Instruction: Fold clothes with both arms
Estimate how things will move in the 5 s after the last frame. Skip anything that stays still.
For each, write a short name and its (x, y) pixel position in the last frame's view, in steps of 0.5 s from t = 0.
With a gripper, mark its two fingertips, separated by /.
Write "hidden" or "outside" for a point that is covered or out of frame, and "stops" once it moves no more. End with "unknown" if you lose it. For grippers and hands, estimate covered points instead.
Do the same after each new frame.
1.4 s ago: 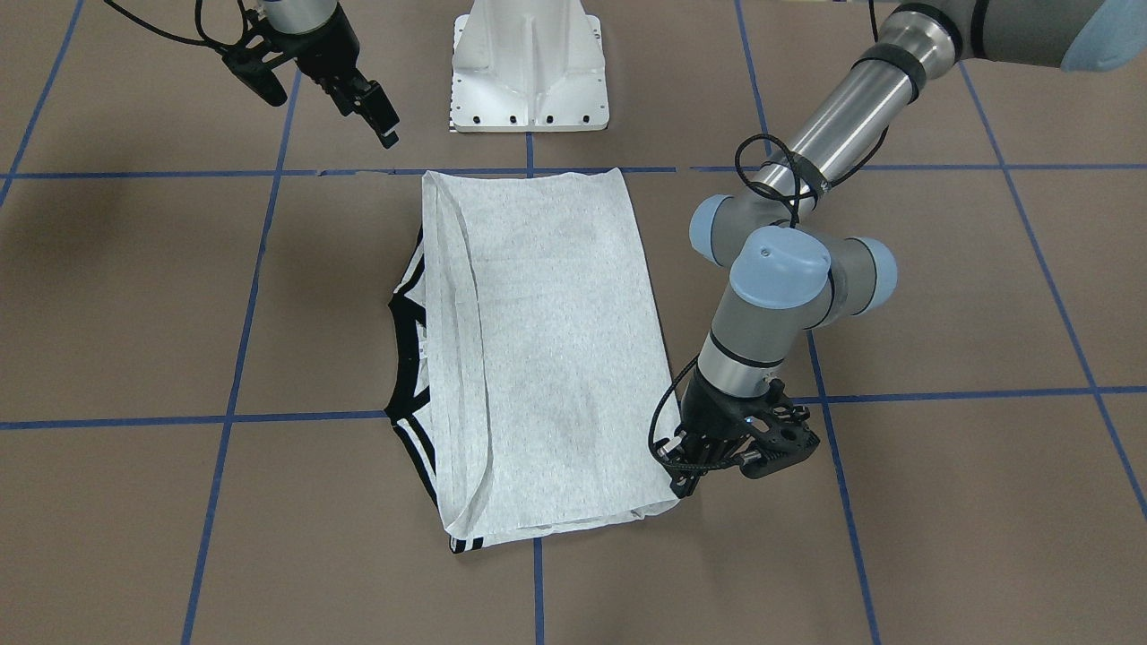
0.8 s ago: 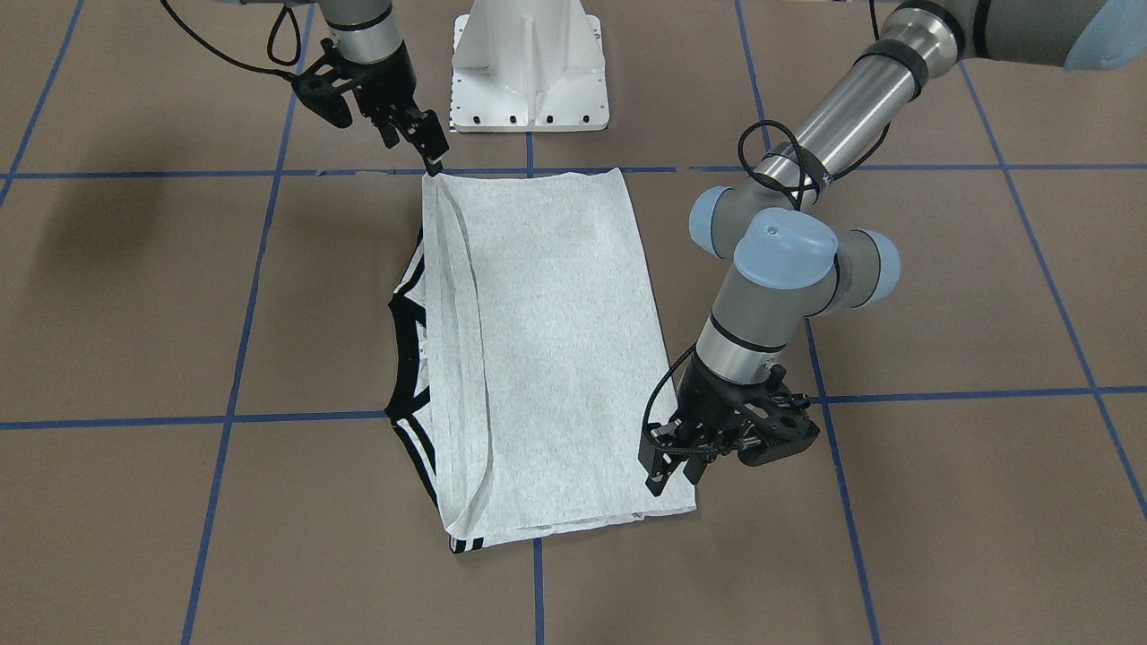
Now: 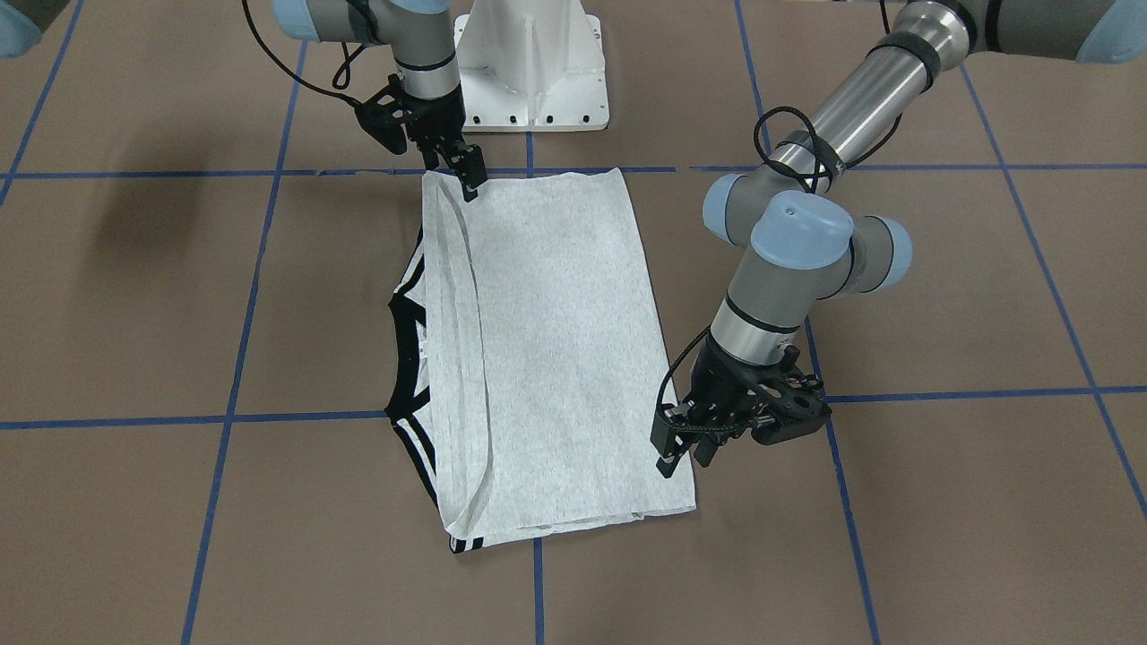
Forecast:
grey shirt with black trim: (539, 358) (539, 358) (539, 358) (539, 358) (539, 357) (535, 349) (532, 340) (530, 337) (530, 337) (526, 311) (521, 284)
robot's left gripper: (697, 466)/(662, 475) (701, 465)/(666, 474) (706, 464)/(672, 474) (714, 458)/(680, 468) (712, 455)/(678, 464) (697, 401)/(666, 408) (648, 252)/(622, 257) (631, 186)/(606, 195) (622, 167)/(600, 176) (611, 166)/(601, 170) (596, 143)/(595, 143)
robot's right gripper: (470, 200)/(435, 171) (475, 207)/(441, 179) (478, 217)/(445, 188) (480, 223)/(451, 198) (466, 213)/(463, 210) (462, 196)/(459, 194) (460, 180)/(457, 177) (459, 179)/(457, 176) (459, 178)/(457, 176) (460, 178)/(457, 176) (453, 170)/(450, 167)

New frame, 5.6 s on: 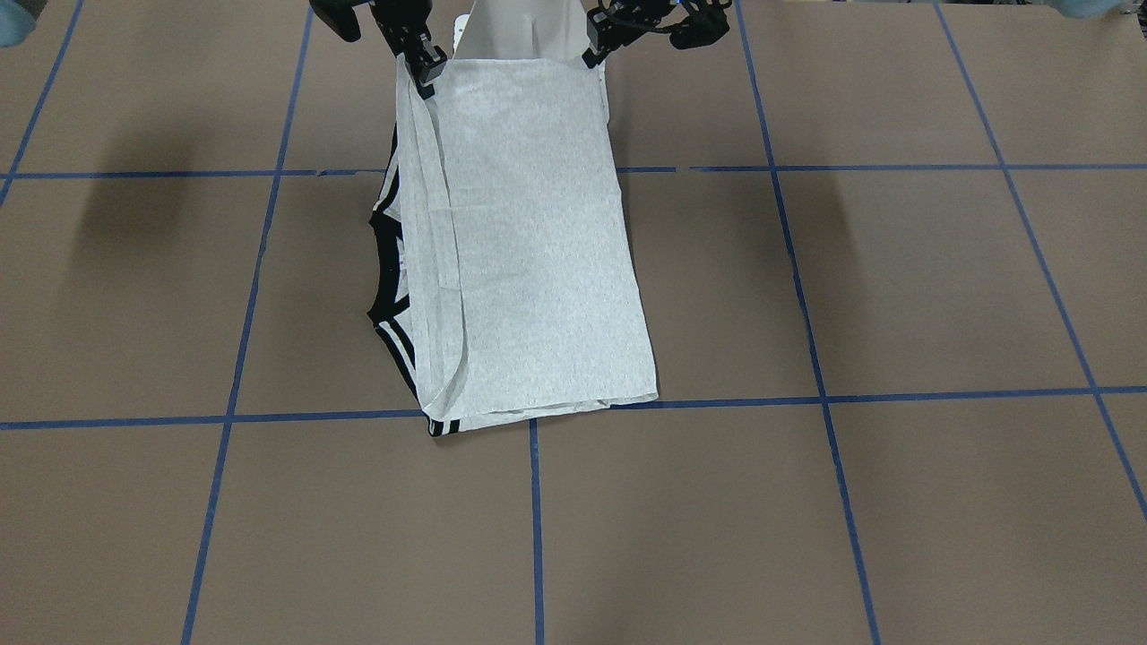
grey shirt with black trim: (516, 253) (519, 280) (521, 307) (520, 324) stops
robot's left gripper: (586, 68)/(585, 68) (593, 85)/(592, 86) (610, 202)/(609, 202) (632, 306)/(631, 306) (697, 418)/(666, 426) (699, 426)/(668, 432) (600, 360)/(600, 360) (547, 311)/(546, 311) (554, 364)/(554, 364) (643, 490)/(642, 490) (696, 508)/(695, 508)
robot's right gripper: (428, 99)/(425, 97) (428, 129)/(425, 126) (439, 231)/(436, 229) (449, 320)/(446, 317) (451, 450)/(415, 423) (369, 496)/(311, 460) (316, 508)/(254, 475) (307, 507)/(244, 475) (297, 495)/(236, 464) (323, 465)/(261, 438) (383, 388)/(322, 370)

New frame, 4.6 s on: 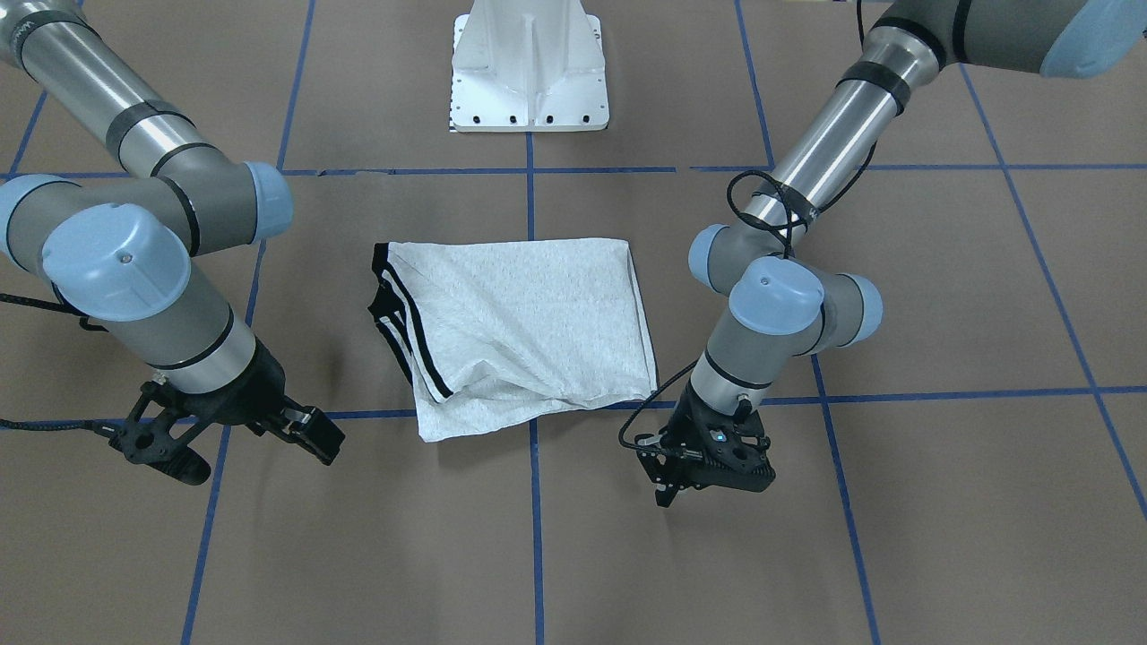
robot's left gripper: (656, 501)/(656, 501) (702, 500)/(701, 500) (727, 450)/(726, 450) (730, 430)/(730, 430) (730, 427)/(730, 427) (732, 427)/(732, 427) (765, 413)/(765, 413) (888, 381)/(888, 381) (1102, 364)/(1094, 361) outside outside
robot's right gripper: (331, 457)/(269, 431) (402, 372)/(341, 355) (489, 321)/(432, 310) (491, 328)/(479, 325) (475, 413)/(475, 413) (394, 485)/(394, 485) (303, 477)/(303, 477) (120, 437)/(102, 434) outside outside outside

